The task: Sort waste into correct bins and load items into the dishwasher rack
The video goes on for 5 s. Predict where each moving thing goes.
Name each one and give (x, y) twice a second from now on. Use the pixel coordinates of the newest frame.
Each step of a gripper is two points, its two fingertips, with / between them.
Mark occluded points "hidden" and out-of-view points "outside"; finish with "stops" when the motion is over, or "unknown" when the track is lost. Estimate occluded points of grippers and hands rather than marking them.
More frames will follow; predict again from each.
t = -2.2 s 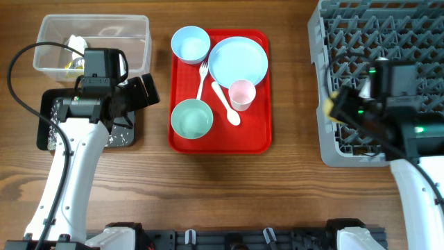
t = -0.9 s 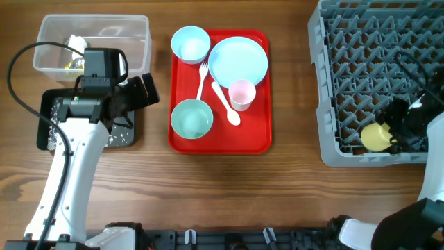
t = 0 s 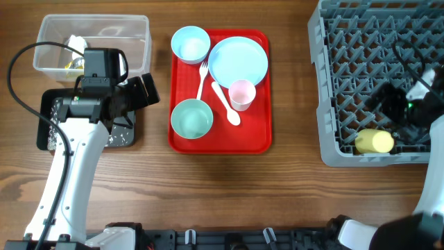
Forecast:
pink cup: (241, 94) (241, 94) (241, 94) (241, 94) (234, 94) (223, 92) (224, 92) (209, 85) stops
white plastic spoon: (226, 104) (226, 104) (226, 104) (226, 104) (221, 105) (213, 106) (212, 107) (210, 108) stops
robot's right gripper: (365, 100)/(392, 123) (284, 84)/(316, 84) (268, 76)/(283, 103) (256, 77)/(265, 108) (240, 77)/(248, 107) (220, 79)/(227, 108) (221, 82)/(229, 110) (217, 69)/(223, 97) (218, 72)/(227, 99) (228, 71)/(251, 81) (214, 82)/(240, 64)

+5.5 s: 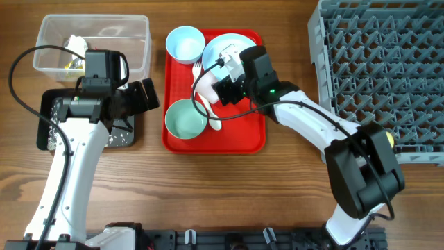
pink cup: (209, 87) (207, 88) (207, 88) (208, 88) (210, 83) (271, 89) (340, 106) (366, 107) (372, 108) (373, 106) (385, 107)
robot's right gripper: (213, 87)/(235, 70) (203, 98)/(222, 82) (205, 100)/(222, 86) (209, 101)/(221, 92) (210, 97)/(224, 87) (255, 95)/(274, 88) (329, 125)/(353, 130) (346, 122)/(366, 133) (355, 115)/(371, 127) (353, 109)/(365, 123) (375, 108)/(381, 125)

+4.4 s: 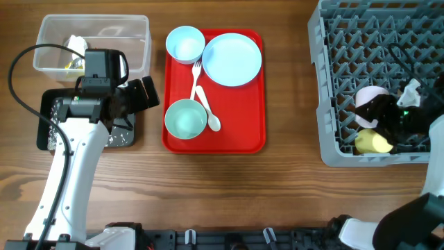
pink cup: (372, 106) (379, 104) (412, 119) (411, 122) (410, 125) (409, 125) (413, 116) (418, 107) (416, 107) (412, 110) (409, 112)
robot's left gripper: (119, 102)/(153, 92) (119, 104)/(153, 93) (119, 104)/(153, 93) (119, 105)/(153, 94) (119, 106)/(154, 95) (119, 106)/(154, 95) (119, 107)/(154, 96) (119, 108)/(154, 97) (119, 109)/(154, 98) stops
robot's right gripper: (355, 111)/(369, 124) (366, 106)/(374, 122) (401, 117)/(401, 135) (406, 118)/(403, 137) (403, 120)/(399, 139) (401, 121)/(395, 139) (405, 117)/(398, 136) (415, 102)/(404, 119) (417, 90)/(402, 108) (404, 101)/(389, 118) (411, 100)/(392, 121)

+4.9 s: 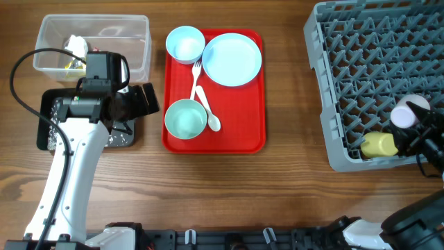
robot's right gripper: (409, 102)/(392, 121) (437, 88)/(411, 110) outside/(432, 89) (443, 67)/(427, 79) (438, 74)/(407, 100) (426, 94)/(427, 123) (359, 80)/(389, 95) (284, 54)/(319, 54) (240, 53)/(261, 56) (242, 71)/(258, 75) (247, 74)/(262, 79)

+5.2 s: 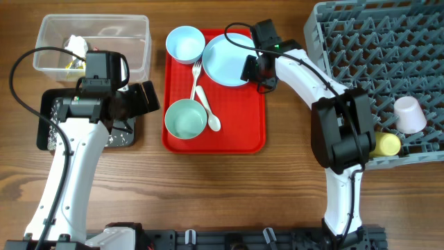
light blue plate: (232, 60) (230, 58) (235, 57) (287, 30) (354, 20) (376, 17) (386, 16) (396, 14) (396, 16) (394, 19) (394, 22)
robot's left gripper: (119, 108)/(154, 97) (119, 108)/(154, 97) (119, 108)/(154, 97) (119, 108)/(154, 97) (119, 108)/(154, 97) (119, 106)/(154, 95) (119, 105)/(154, 94) (119, 105)/(153, 94) (119, 102)/(153, 91) stops
robot's right gripper: (246, 76)/(259, 81) (250, 75)/(253, 76) (262, 64)/(263, 64) (332, 14)/(332, 14) (413, 18)/(414, 18) outside outside (443, 15)/(443, 16) outside (438, 14)/(438, 14) (415, 15)/(437, 15)

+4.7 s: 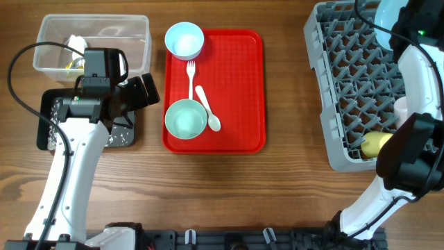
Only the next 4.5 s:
robot's left gripper: (118, 99)/(153, 88) (118, 99)/(153, 88) (118, 99)/(153, 88) (119, 101)/(153, 90) (119, 103)/(153, 92) (100, 108)/(132, 91) (96, 111)/(128, 92) stops
robot's right gripper: (435, 13)/(437, 13) (410, 15)/(437, 16) outside outside/(391, 0) (227, 51)/(261, 41) (214, 95)/(231, 90) (206, 113)/(218, 110) (201, 106)/(212, 103) (202, 109)/(208, 107) (209, 106)/(209, 106)

